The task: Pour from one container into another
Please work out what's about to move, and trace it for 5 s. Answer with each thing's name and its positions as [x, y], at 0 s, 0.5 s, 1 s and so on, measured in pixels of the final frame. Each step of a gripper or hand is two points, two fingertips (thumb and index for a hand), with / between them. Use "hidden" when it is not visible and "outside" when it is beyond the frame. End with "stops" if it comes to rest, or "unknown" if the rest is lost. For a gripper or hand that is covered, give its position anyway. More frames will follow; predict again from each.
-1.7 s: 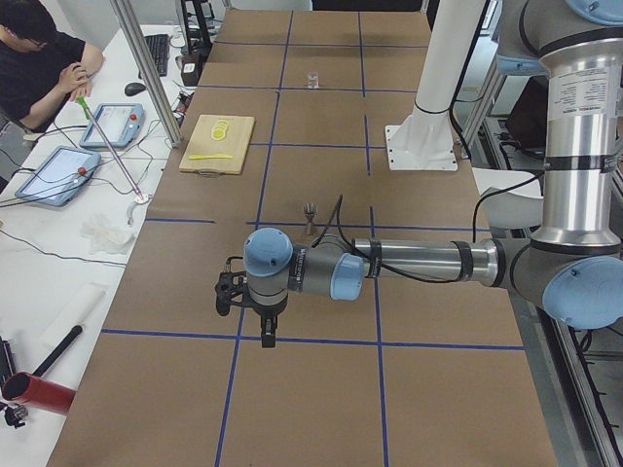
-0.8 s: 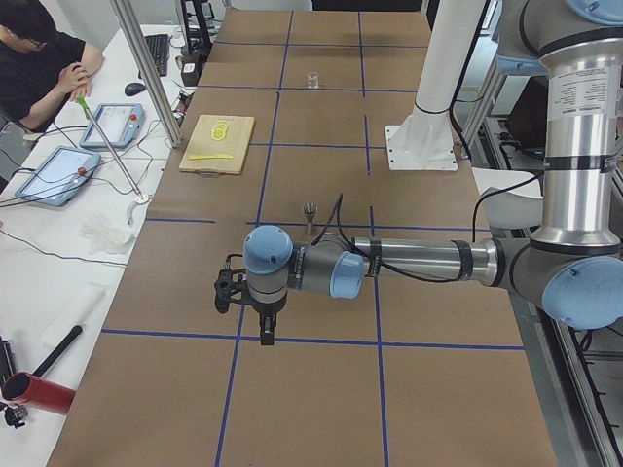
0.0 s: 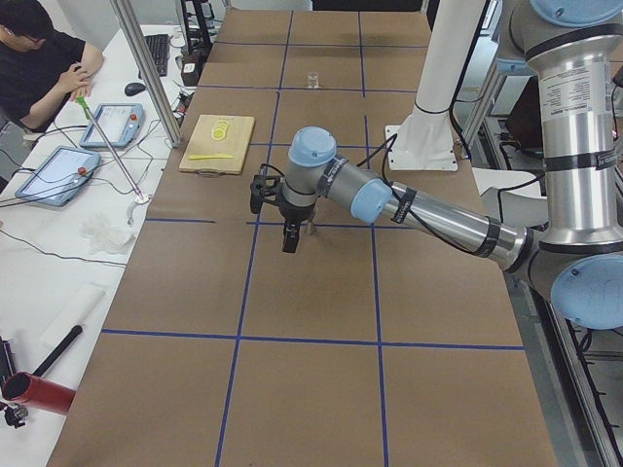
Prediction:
robot's left gripper: [283, 255]/[286, 225] [307, 209]/[305, 182] [322, 203]/[321, 177] [337, 206]/[332, 181] [350, 204]/[341, 180] [348, 216]/[341, 192] [346, 224]/[341, 201] [338, 225]/[335, 202] [334, 231]/[331, 209] [328, 228]/[325, 207] [317, 229]/[315, 208]
robot's right gripper: [312, 4]/outside [311, 4]/outside [316, 6]/outside [316, 7]/[317, 0] [316, 7]/[316, 0] [316, 7]/[316, 1] [316, 7]/[316, 1] [313, 5]/outside [315, 7]/[316, 1] [319, 20]/[320, 14] [320, 31]/[323, 24]

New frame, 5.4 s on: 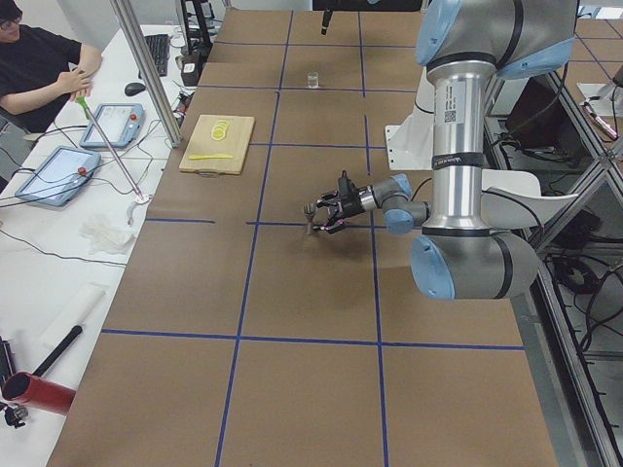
steel jigger: [310, 219] [310, 219] [310, 219] [310, 219] [310, 219] [310, 219] [309, 214] [308, 205] [307, 195] [304, 178] [302, 161]
hand on the left: [82, 70]/[91, 81] [81, 79]/[87, 88] [79, 87]/[83, 96] [79, 93]/[81, 100] stops
hand on the right: [70, 91]/[73, 100] [68, 85]/[71, 94] [65, 79]/[69, 88] [56, 54]/[55, 56] [43, 15]/[35, 6] [57, 8]/[48, 2] [63, 4]/[53, 0] [61, 5]/[51, 1] [58, 6]/[48, 2] [64, 4]/[52, 1] [69, 2]/[57, 0]
robot's left gripper: [315, 229]/[312, 209] [312, 229]/[310, 211] [308, 229]/[306, 212] [306, 227]/[304, 213] [302, 227]/[300, 214] [301, 227]/[300, 215] [301, 228]/[300, 218] [300, 216]/[299, 211] [297, 197]/[297, 192] [292, 178]/[292, 173] [293, 166]/[294, 161]
robot's right gripper: [322, 36]/[324, 29] [329, 34]/[332, 27] [334, 42]/[337, 35] [334, 44]/[337, 36] [334, 44]/[337, 36] [334, 44]/[337, 36] [335, 44]/[337, 36] [335, 44]/[337, 36] [334, 45]/[337, 38] [335, 55]/[335, 45] [333, 59]/[332, 48]

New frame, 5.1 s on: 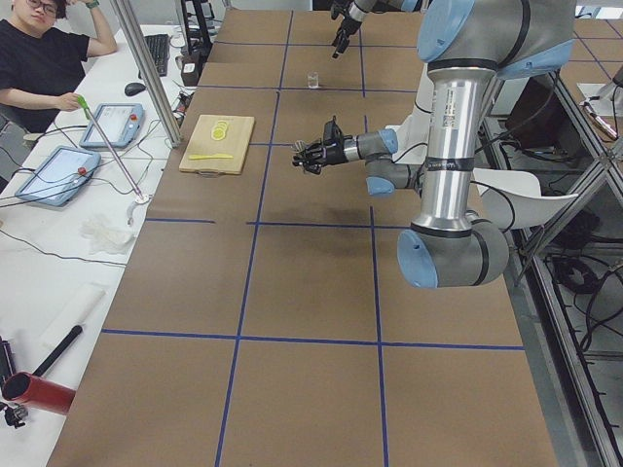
steel jigger: [302, 157] [301, 139] [299, 138] [298, 140] [297, 142] [296, 144] stops
hand on the right: [70, 2]/[58, 0] [65, 2]/[54, 0] [63, 3]/[53, 0] [62, 4]/[52, 0] [60, 5]/[50, 0] [58, 6]/[48, 1] [58, 6]/[48, 1] [61, 3]/[51, 0] stops
robot's left gripper: [294, 162]/[295, 158] [295, 146]/[296, 142] [291, 144]/[293, 141] [290, 145]/[292, 141] [290, 147]/[292, 143] [289, 150]/[291, 146] stops
robot's right gripper: [332, 59]/[332, 49] [328, 62]/[327, 51] [322, 70]/[322, 58] [321, 73]/[320, 61] [320, 78]/[319, 66] [319, 86]/[318, 74] [317, 86]/[316, 74] [313, 87]/[313, 74] [310, 87]/[310, 74] stops

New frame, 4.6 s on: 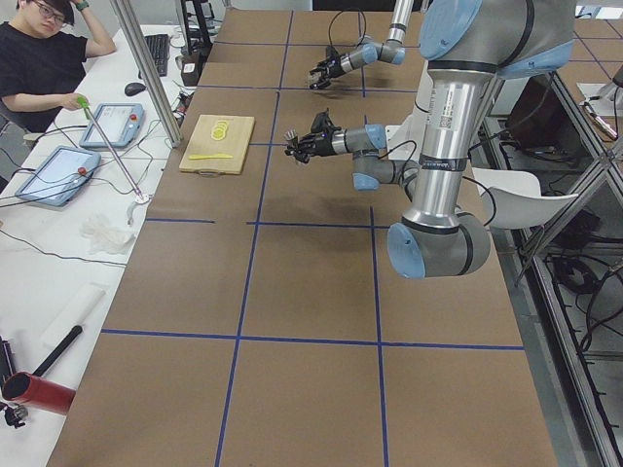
steel jigger: [294, 147] [294, 147] [294, 147] [294, 147] [294, 147] [294, 147] [294, 146] [295, 141] [297, 134] [300, 127] [304, 121]
small clear glass cup: [312, 80] [312, 80] [312, 80] [312, 80] [312, 80] [312, 80] [306, 78] [298, 77] [292, 74] [287, 71] [283, 68]
robot's left gripper: [286, 153]/[288, 150] [286, 153]/[288, 149] [286, 153]/[288, 150] [286, 153]/[288, 150] [286, 153]/[288, 150] [286, 154]/[288, 151] [287, 155]/[289, 151] [287, 150]/[289, 147] [287, 142]/[289, 139] [292, 134]/[294, 131] [296, 128]/[299, 124]
robot's right gripper: [309, 88]/[309, 76] [308, 89]/[309, 76] [309, 89]/[309, 77] [309, 90]/[309, 78] [307, 88]/[307, 81] [306, 87]/[306, 81] [302, 85]/[301, 79] [296, 88]/[294, 81] [287, 84]/[284, 76] [280, 81]/[277, 73] [279, 79]/[275, 71]

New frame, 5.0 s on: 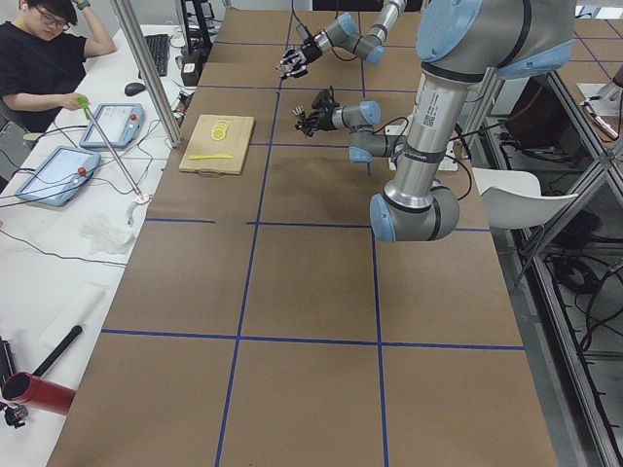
steel jigger: [304, 121] [305, 117] [307, 114] [309, 111] [309, 109] stops
small clear glass cup: [283, 68] [286, 70] [289, 71] [291, 72] [293, 74] [294, 73] stops
robot's left gripper: [296, 128]/[298, 125] [300, 120]/[302, 117] [302, 117]/[305, 114] [301, 117]/[303, 114] [301, 115]/[304, 112] [301, 114]/[304, 112] stops
robot's right gripper: [279, 79]/[275, 71] [280, 81]/[276, 73] [283, 83]/[278, 75] [288, 85]/[283, 77] [289, 86]/[283, 77] [290, 82]/[284, 74] stops

